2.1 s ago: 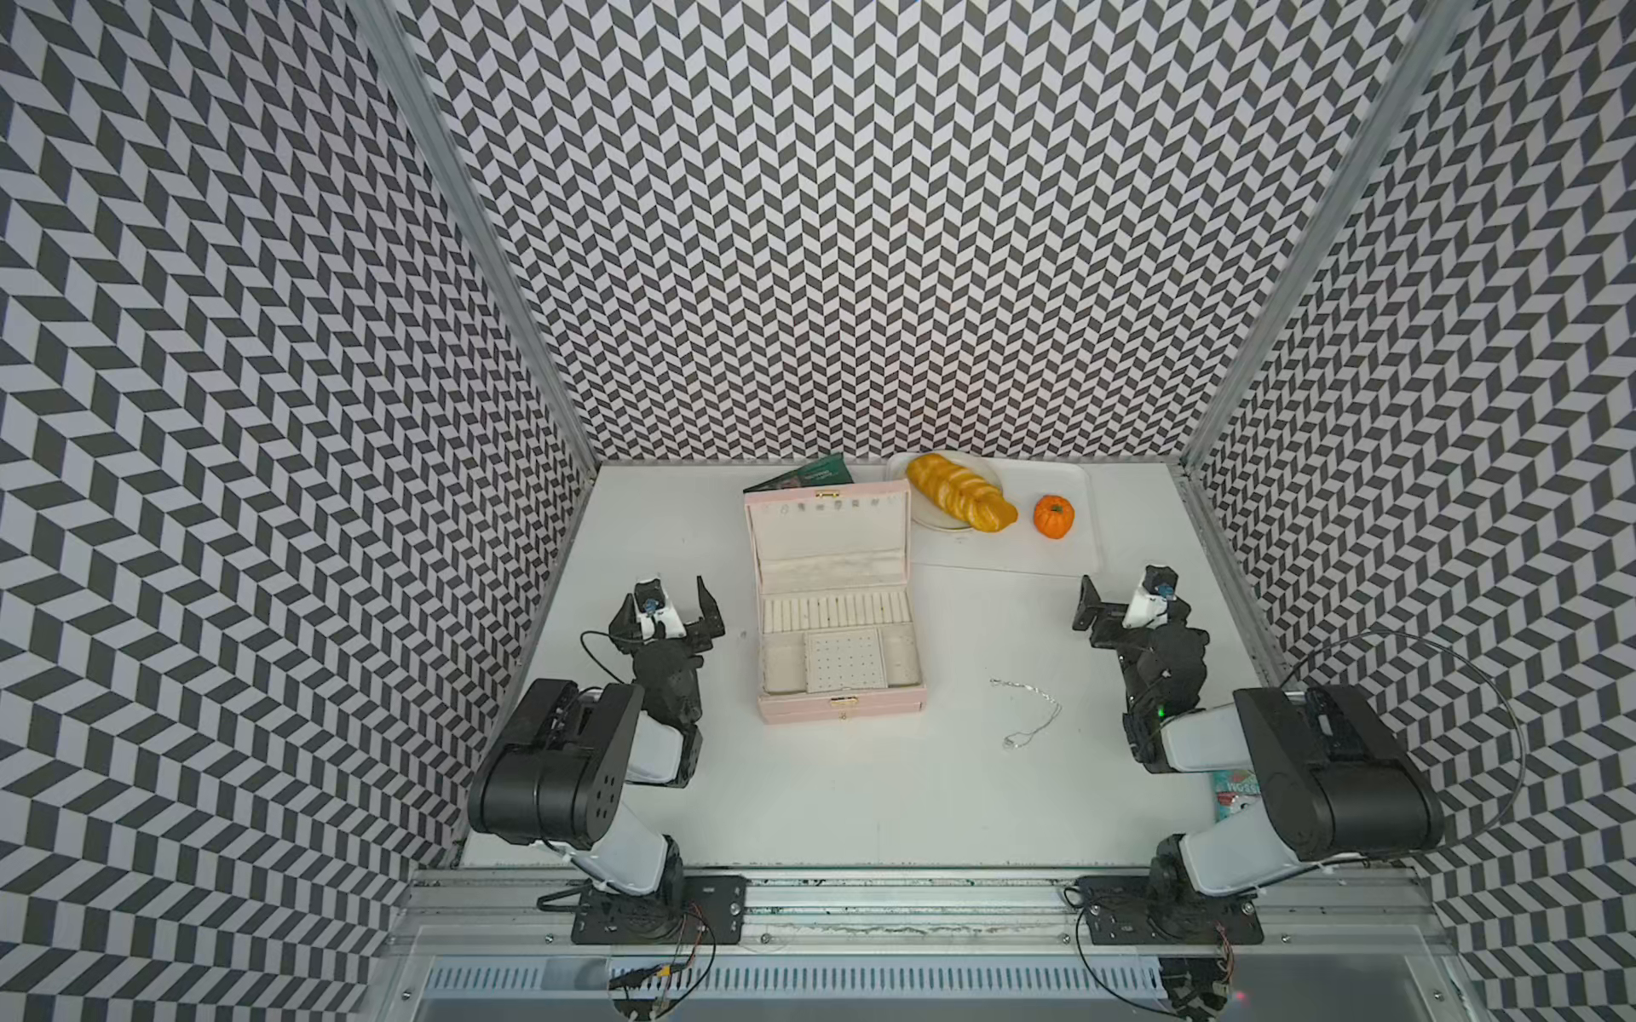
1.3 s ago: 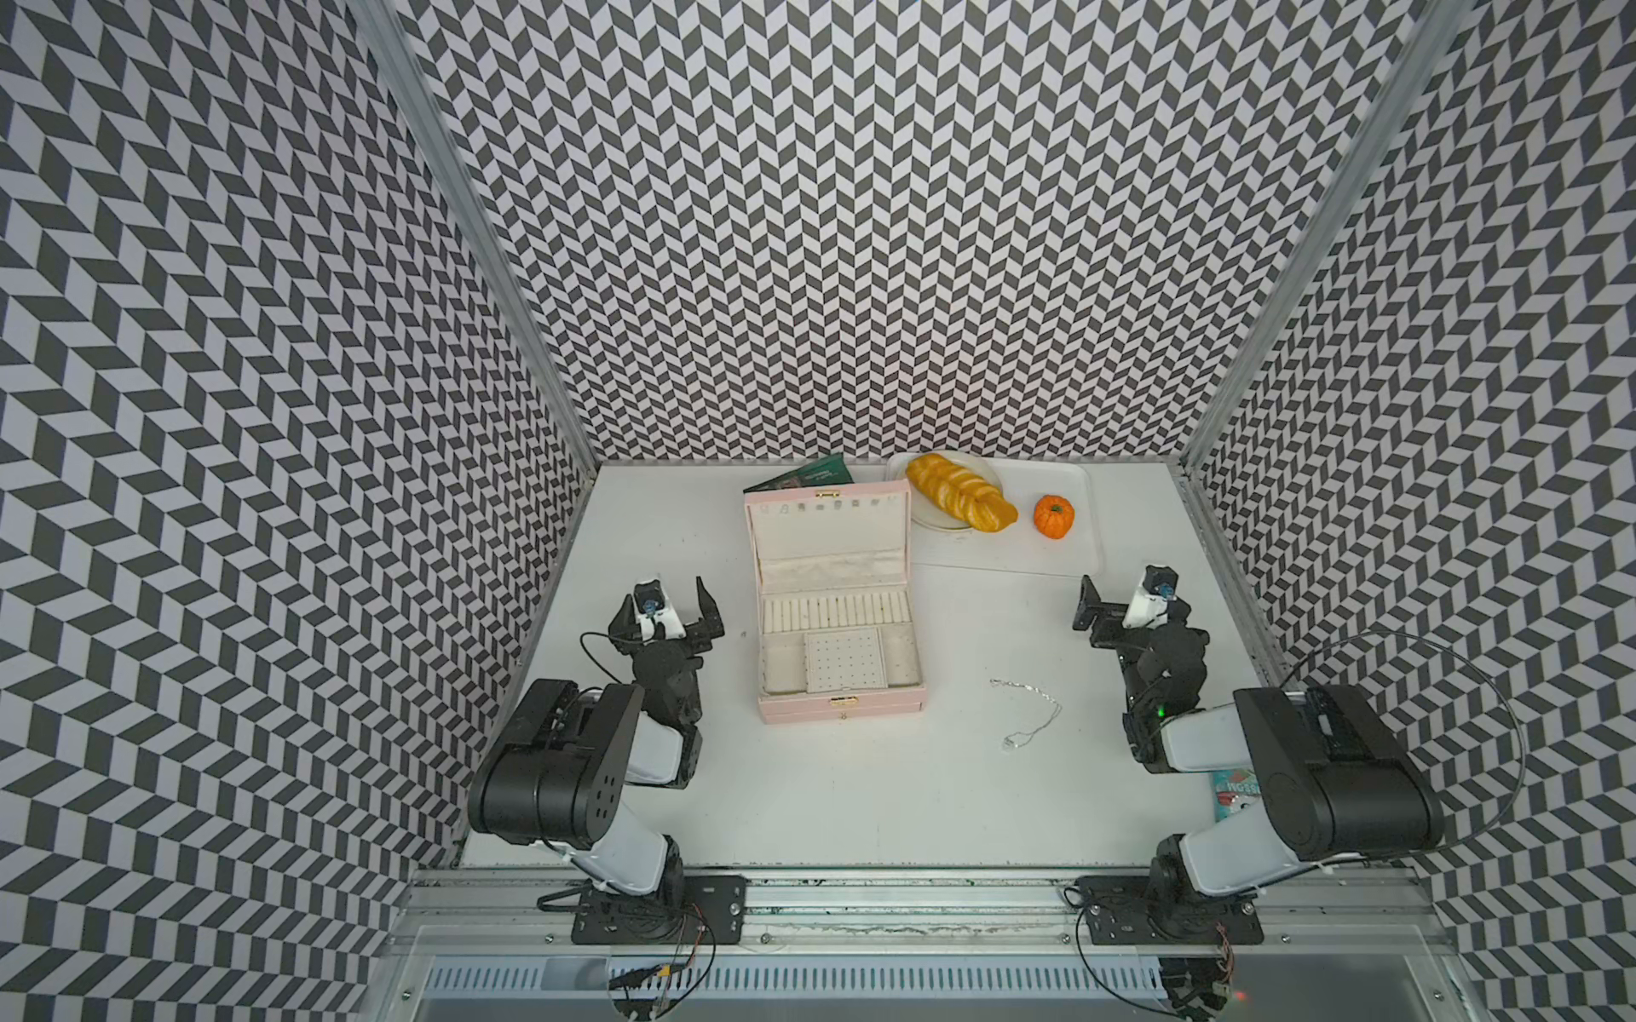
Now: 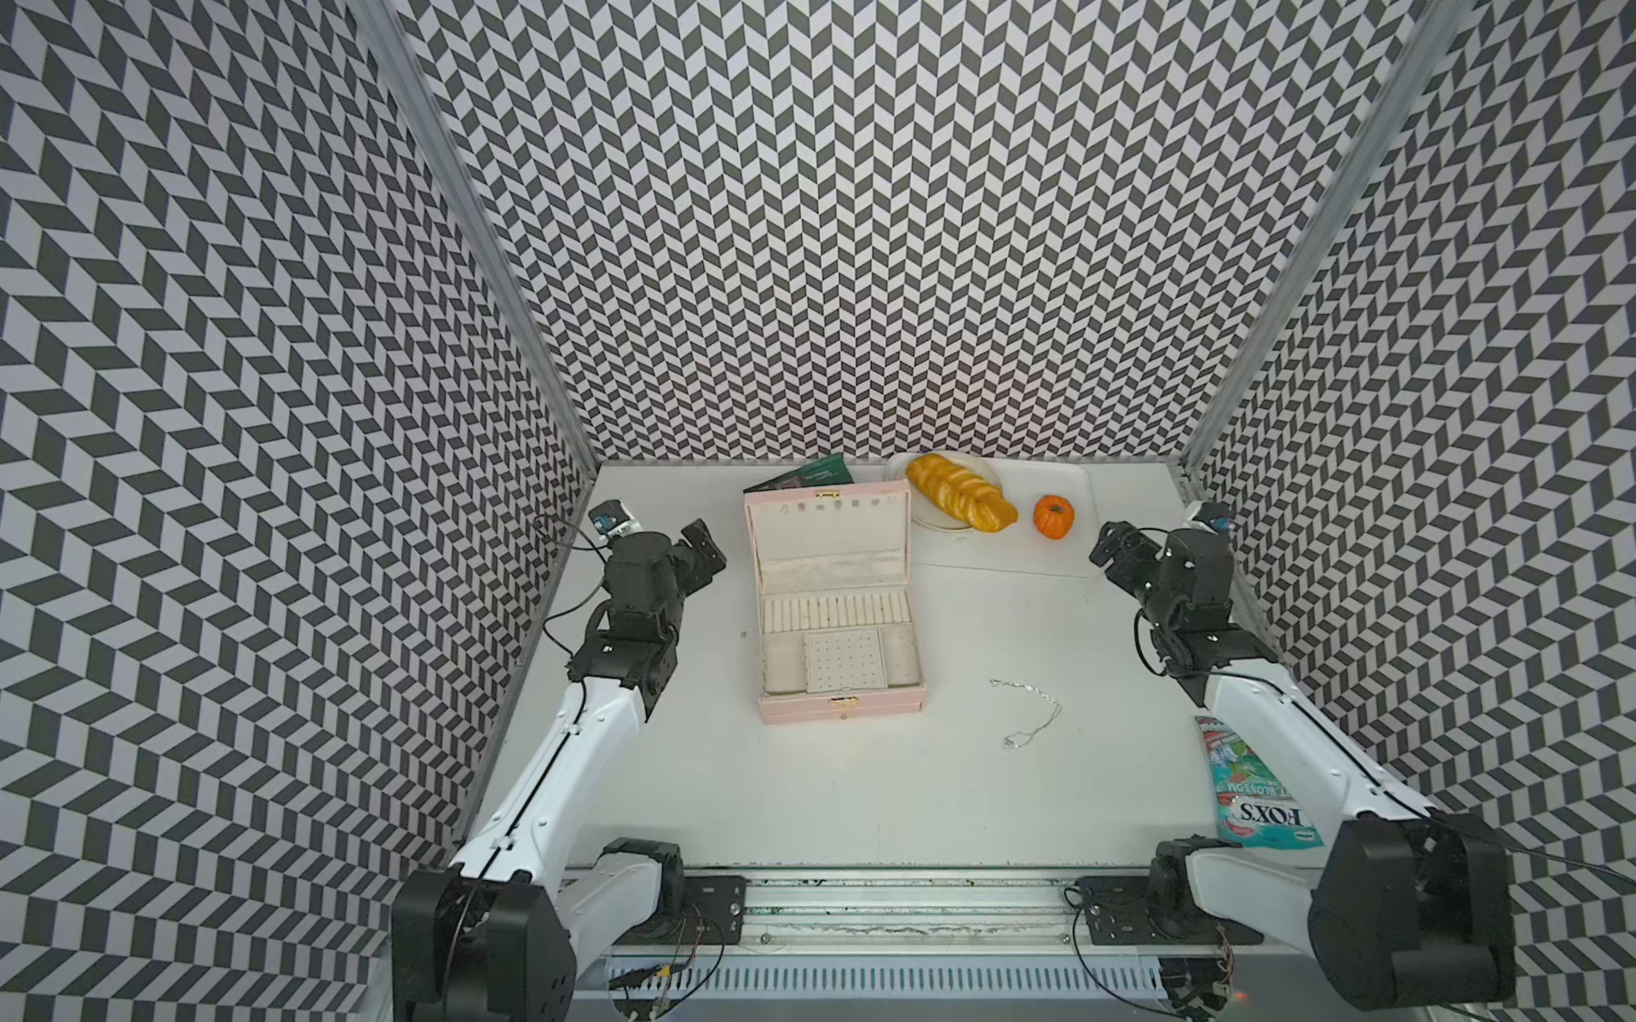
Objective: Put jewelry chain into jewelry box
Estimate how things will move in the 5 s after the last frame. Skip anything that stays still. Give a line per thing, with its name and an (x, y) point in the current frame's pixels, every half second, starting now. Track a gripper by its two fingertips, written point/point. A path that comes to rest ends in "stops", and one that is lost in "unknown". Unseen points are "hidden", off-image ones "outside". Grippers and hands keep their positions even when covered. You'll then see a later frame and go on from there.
thin silver jewelry chain: (1033, 713) (1033, 713) (1033, 713) (1033, 713) (1033, 713) (1033, 713) (1027, 701) (1000, 641) (1004, 591) (991, 568) (973, 562)
robot's left gripper: (646, 559)/(702, 526) (709, 601)/(773, 585) (711, 605)/(776, 591) (706, 608)/(771, 593) (704, 608)/(769, 594) (704, 607)/(770, 593) (704, 608)/(771, 594) (743, 595)/(797, 589) (824, 557)/(869, 574) (887, 555)/(922, 584) (911, 539)/(948, 572)
robot's right gripper: (1106, 526)/(1155, 560) (1022, 634)/(1055, 642) (990, 670)/(1014, 673) (989, 684)/(1011, 686) (984, 679)/(1003, 680) (987, 682)/(988, 682) (989, 658)/(990, 658) (1003, 585)/(1004, 585) (1005, 491)/(1006, 490) (982, 473)/(983, 472) (962, 481)/(963, 480)

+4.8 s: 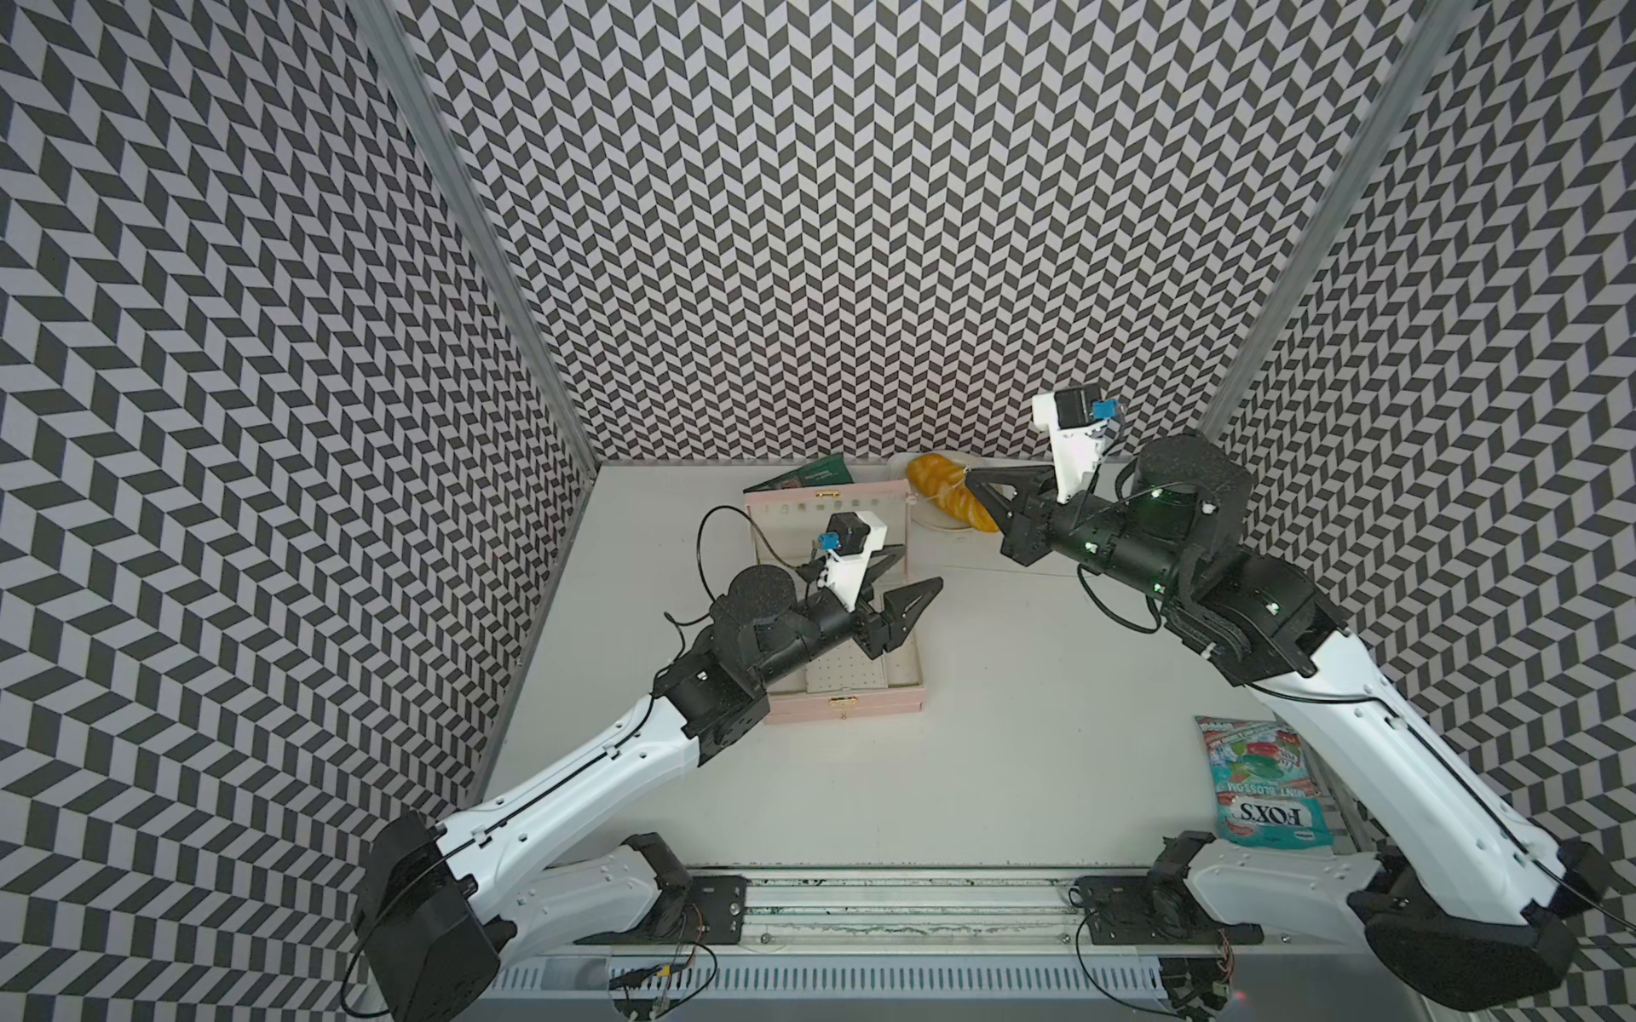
robot's left gripper: (904, 550)/(939, 582) (922, 522)/(962, 554) (925, 520)/(966, 553) (935, 516)/(971, 546) (935, 510)/(971, 539) (965, 531)/(978, 545) (970, 540)/(981, 553) (966, 546)/(978, 561) (963, 551)/(974, 565) (964, 555)/(973, 565) (962, 564)/(970, 574)

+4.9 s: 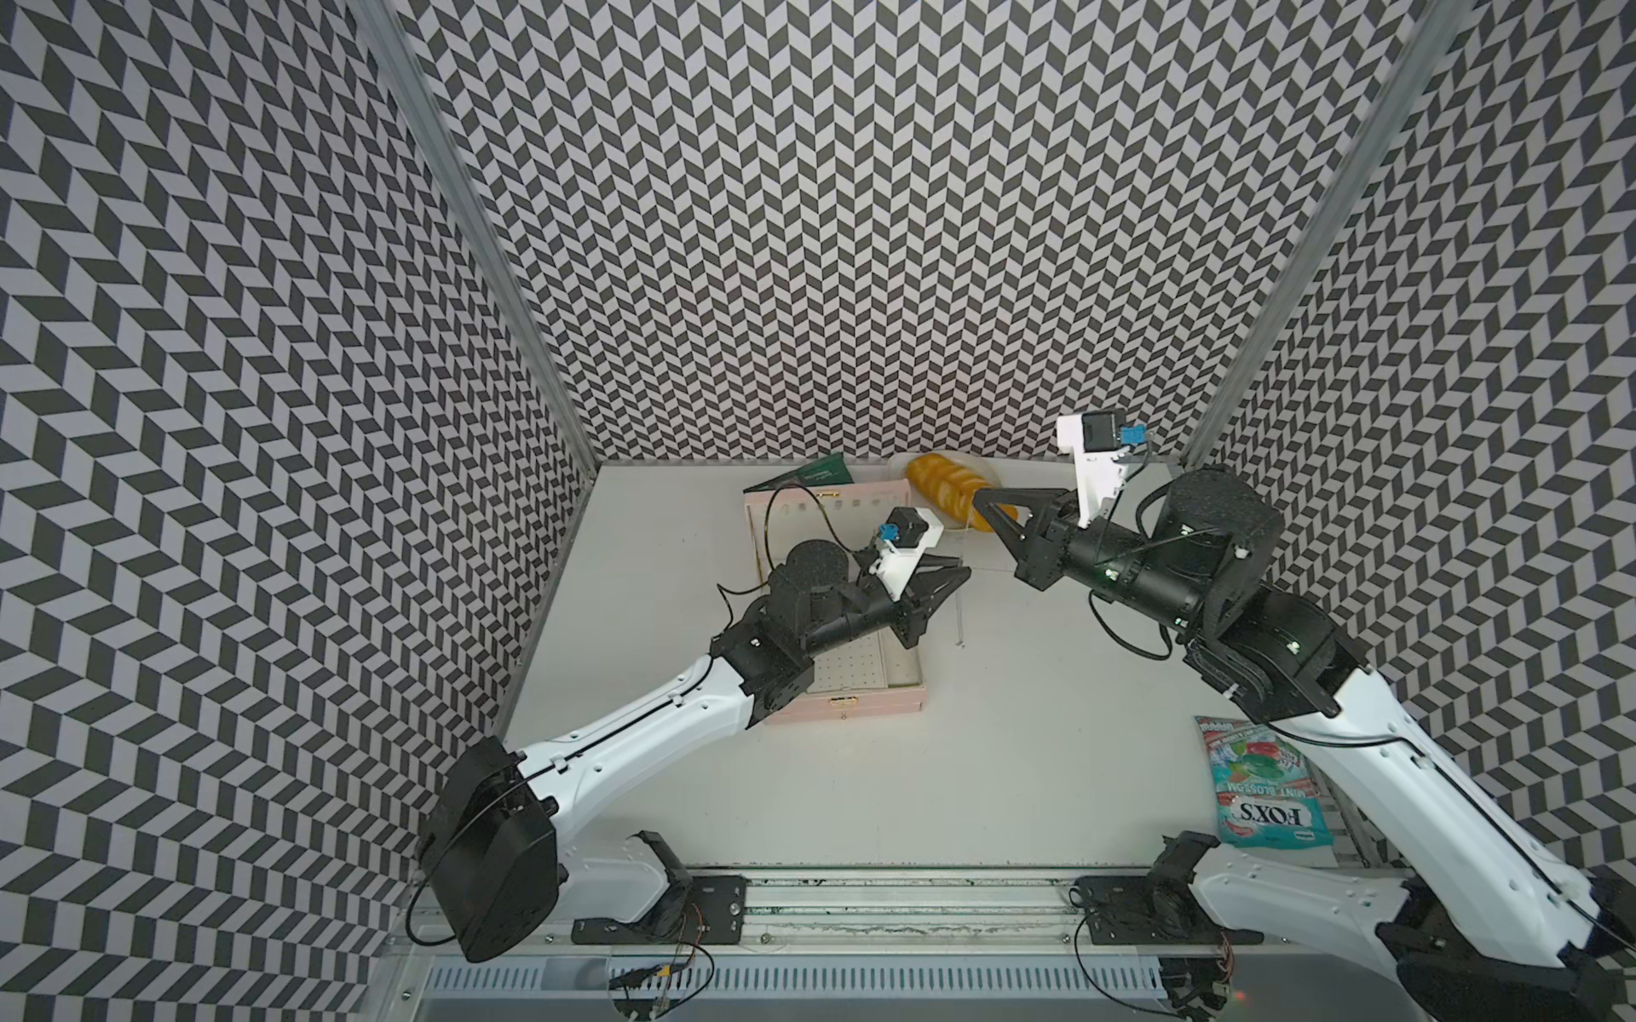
thin silver jewelry chain: (961, 572) (961, 570) (964, 567) (951, 583) (910, 616) (861, 618) (833, 604) (820, 584) stops
robot's left gripper: (962, 564)/(970, 574) (960, 569)/(968, 578) (961, 571)/(963, 573) (945, 583)/(947, 585) (902, 611)/(904, 613) (839, 610)/(842, 611) (793, 613)/(795, 614) (779, 613)/(782, 614) stops
robot's right gripper: (974, 498)/(975, 498) (975, 497)/(975, 497) (975, 497)/(976, 497) (957, 535)/(958, 535) (915, 593)/(919, 592) (884, 592)/(904, 590) (870, 552)/(884, 564) (845, 518)/(854, 532) (851, 510)/(857, 524) stops

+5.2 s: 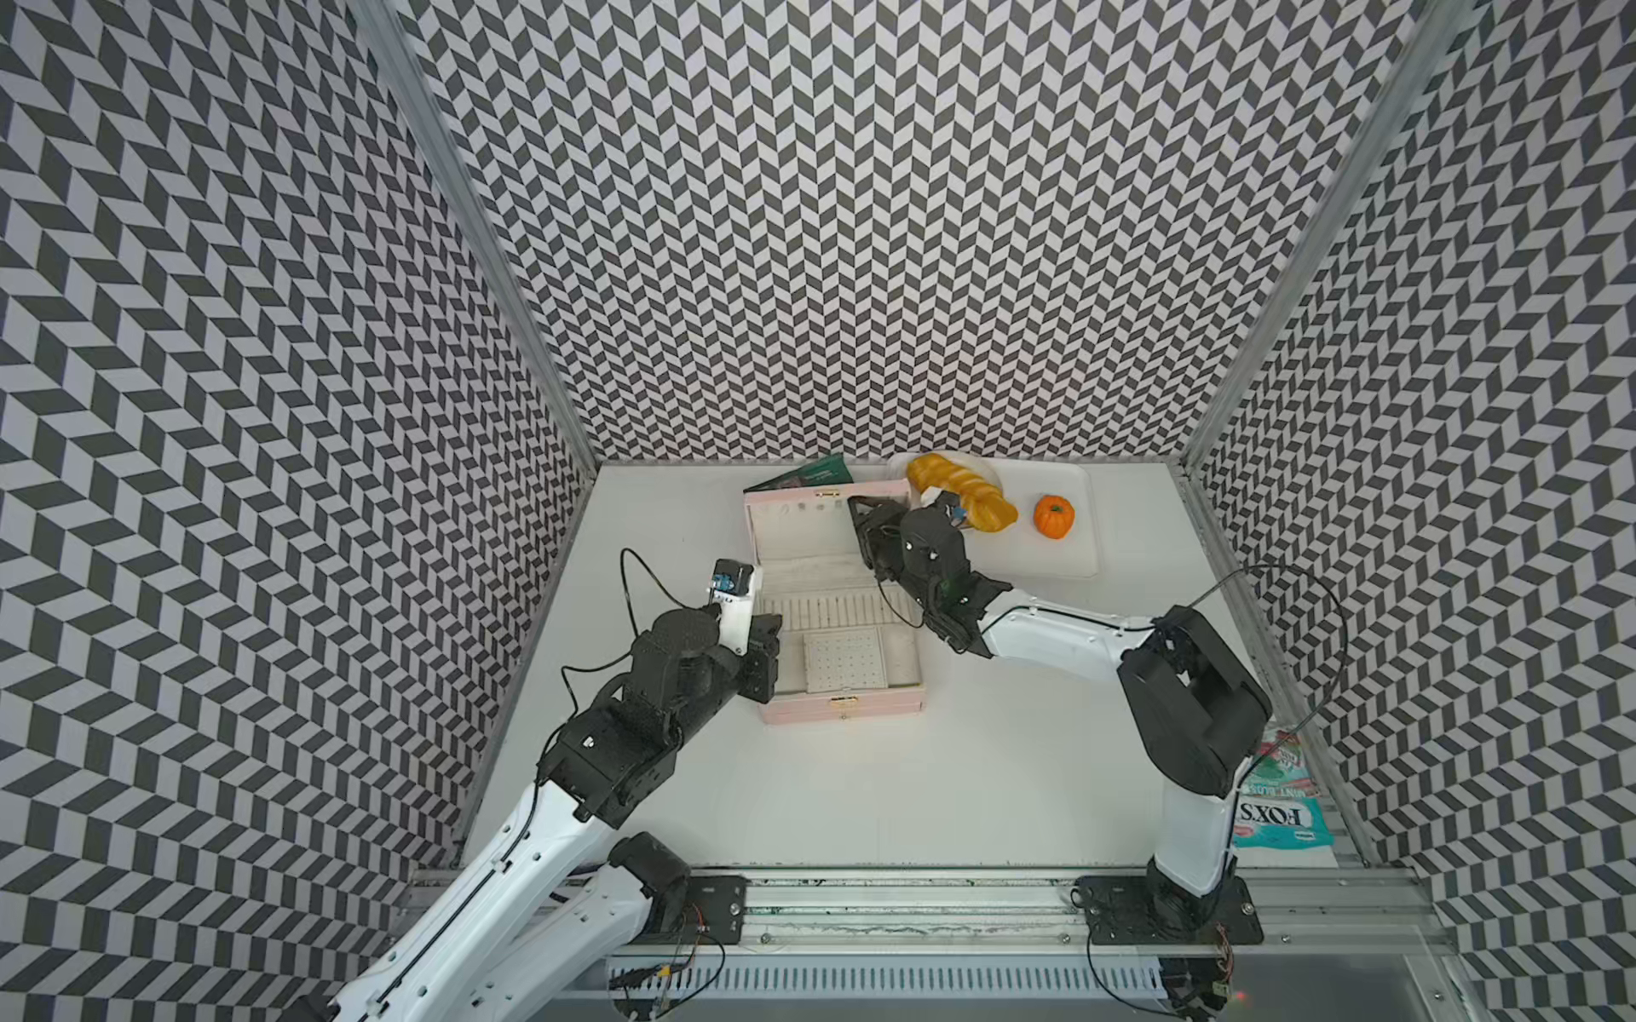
thin silver jewelry chain: (815, 575) (817, 577) (819, 577) (824, 578) (836, 600) (838, 639) (825, 646) stops
robot's left gripper: (775, 620)/(778, 621) (775, 621)/(778, 621) (775, 621)/(778, 622) (778, 622)/(781, 623) (805, 614)/(808, 615) (807, 600)/(809, 602) stops
robot's right gripper: (852, 498)/(857, 515) (853, 501)/(856, 513) (854, 510)/(858, 524) (859, 498)/(870, 516) (880, 555)/(900, 553) (881, 630)/(890, 618) (843, 650)/(849, 638) (822, 634)/(827, 624) (817, 627)/(823, 618) stops

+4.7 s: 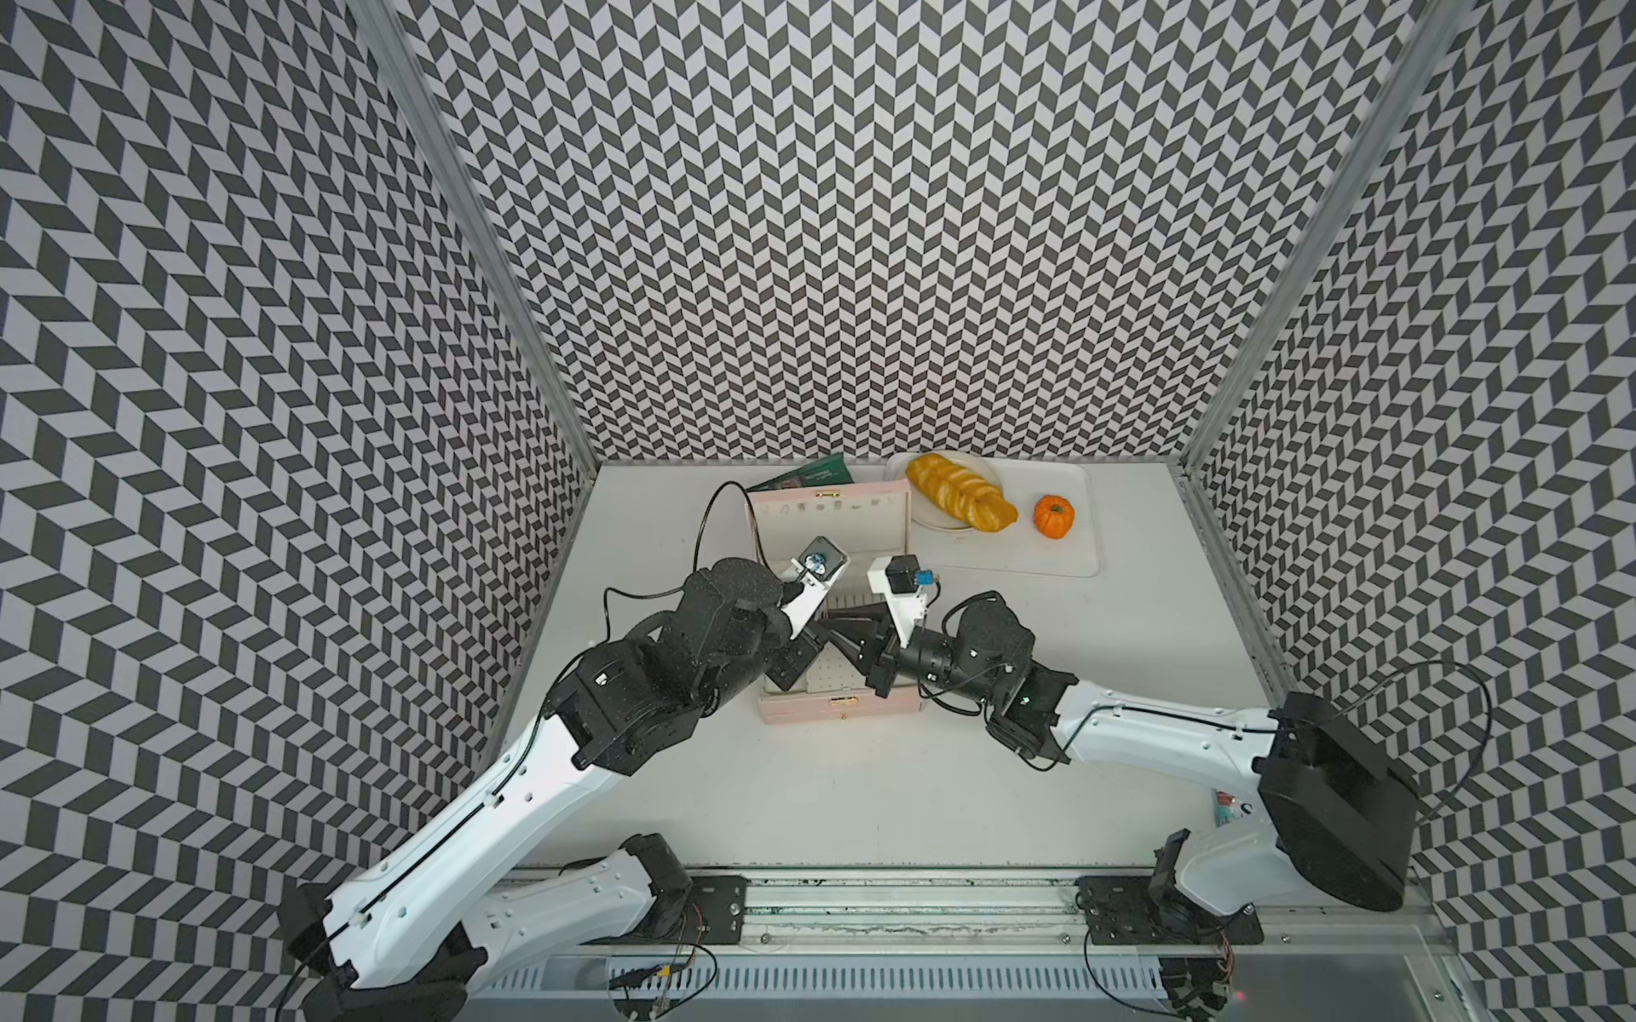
thin silver jewelry chain: (818, 639) (822, 640) (826, 641) (838, 605) (851, 569) (856, 548) (858, 539) stops
robot's left gripper: (815, 599)/(817, 601) (816, 600)/(818, 603) (815, 616)/(818, 618) (820, 584)/(823, 586) (836, 548)/(838, 549) (845, 525)/(847, 526) (851, 514)/(853, 515) stops
robot's right gripper: (817, 624)/(821, 618) (816, 618)/(816, 617) (818, 620)/(819, 619) (825, 584)/(826, 583) (852, 556)/(853, 555) (857, 525)/(857, 525) (863, 515)/(864, 515) stops

